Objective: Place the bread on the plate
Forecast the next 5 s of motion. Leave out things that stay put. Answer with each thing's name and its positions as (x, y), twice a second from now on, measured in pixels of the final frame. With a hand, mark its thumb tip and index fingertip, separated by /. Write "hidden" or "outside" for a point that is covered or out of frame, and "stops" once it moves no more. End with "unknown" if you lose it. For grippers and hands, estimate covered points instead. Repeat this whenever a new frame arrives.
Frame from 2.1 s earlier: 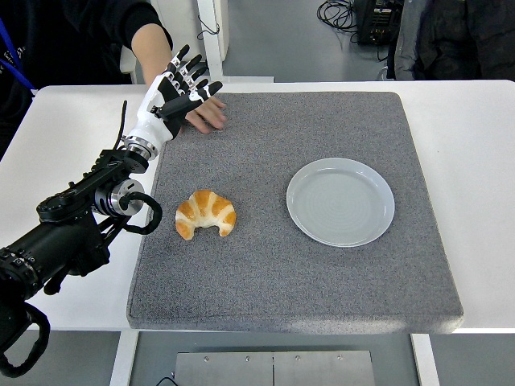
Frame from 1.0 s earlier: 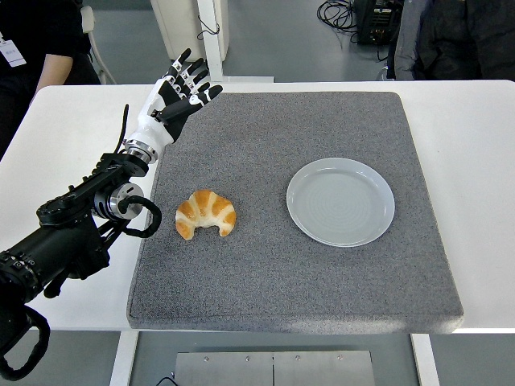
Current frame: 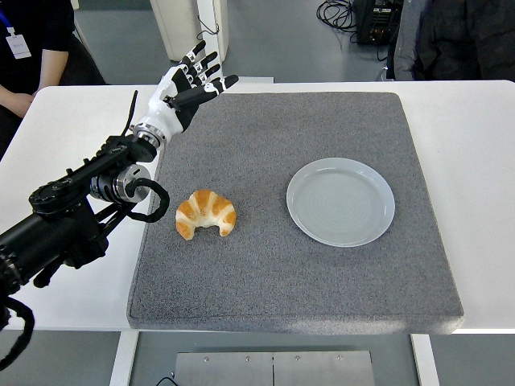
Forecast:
croissant bread: (206, 213) (206, 213) (206, 213) (206, 213) (206, 213) (206, 213) (206, 212) (206, 205) (204, 189) (193, 136) (188, 87)
white and black robot hand: (237, 78)/(204, 42) (245, 79)/(221, 20) (220, 127)/(221, 56) (198, 180)/(215, 109) (186, 221)/(211, 152) (198, 228)/(219, 161) (209, 229)/(229, 169) (213, 220)/(229, 188) (211, 203)/(228, 177) (201, 151)/(220, 124) (196, 104)/(217, 76)

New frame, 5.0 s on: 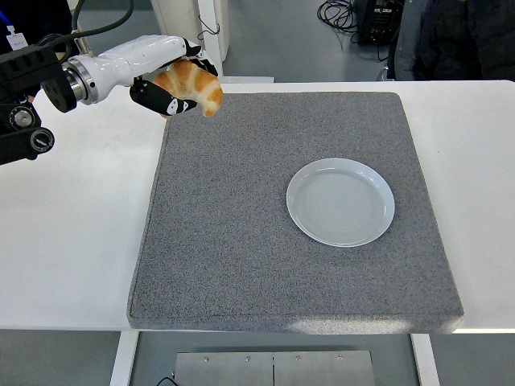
croissant bread: (188, 87) (245, 83) (308, 116) (333, 156) (326, 181) (316, 190) stops
white and black robot hand: (196, 104)/(217, 76) (251, 99)/(274, 73) (311, 130)/(336, 107) (335, 169)/(361, 149) (327, 195)/(354, 176) (317, 203)/(343, 185) (315, 203)/(339, 184) (311, 208)/(347, 161) (323, 193)/(363, 122) (347, 150)/(373, 69) (351, 69)/(332, 0)

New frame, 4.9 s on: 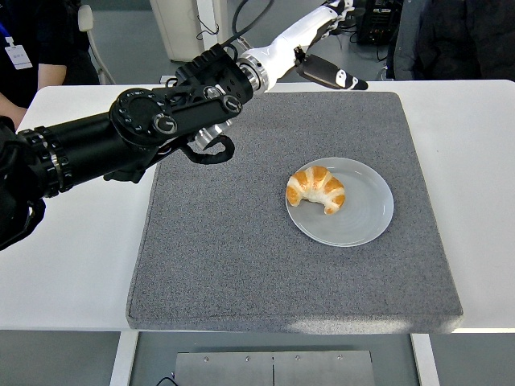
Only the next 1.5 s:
white and black robot hand: (367, 86)/(356, 0) (291, 7)/(240, 0) (225, 18)/(182, 0) (208, 57)/(170, 24)

